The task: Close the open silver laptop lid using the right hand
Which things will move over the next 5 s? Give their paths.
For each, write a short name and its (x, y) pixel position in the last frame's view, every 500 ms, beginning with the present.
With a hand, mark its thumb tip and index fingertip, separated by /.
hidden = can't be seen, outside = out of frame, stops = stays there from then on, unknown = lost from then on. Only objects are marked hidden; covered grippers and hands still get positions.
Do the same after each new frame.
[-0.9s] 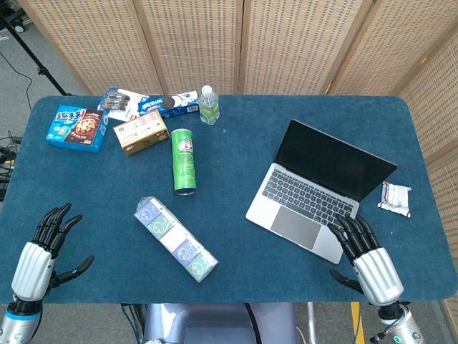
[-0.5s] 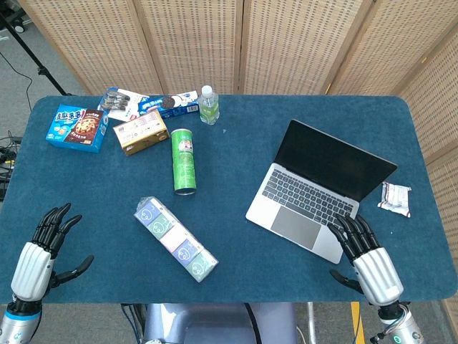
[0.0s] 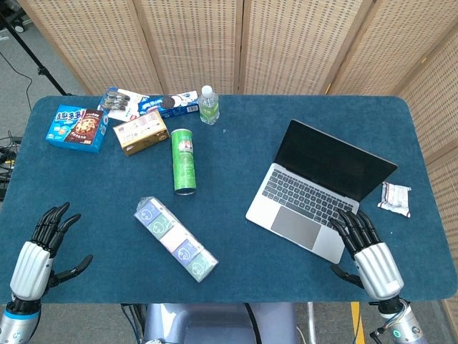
left robot hand: (92, 256)/(79, 216) (92, 257)/(80, 216) (94, 258)/(83, 217) (96, 259)/(87, 218) (98, 261)/(90, 220) (100, 262)/(93, 222) (102, 264)/(95, 223) stops
right robot hand: (333, 267)/(331, 219) (323, 248)/(318, 201) (321, 205)/(314, 155) (340, 177)/(327, 128) (365, 167)/(346, 124) (368, 170)/(349, 130) (364, 171)/(344, 133) (361, 171)/(341, 137) (361, 173)/(341, 141) (360, 180)/(339, 147) (353, 193)/(335, 155)

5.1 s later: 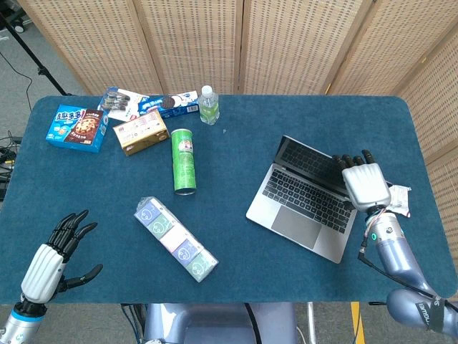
silver laptop: (316, 197) (313, 203) (312, 204) (309, 207) (305, 212) stops
right robot hand: (351, 197)/(334, 157) (353, 214)/(340, 171) (351, 217)/(338, 173) (348, 224)/(335, 179) (345, 239)/(329, 195) (338, 254)/(321, 211) (332, 267)/(313, 226) (325, 279)/(306, 239) (321, 285)/(303, 247) (323, 279)/(305, 238) (329, 262)/(314, 217)

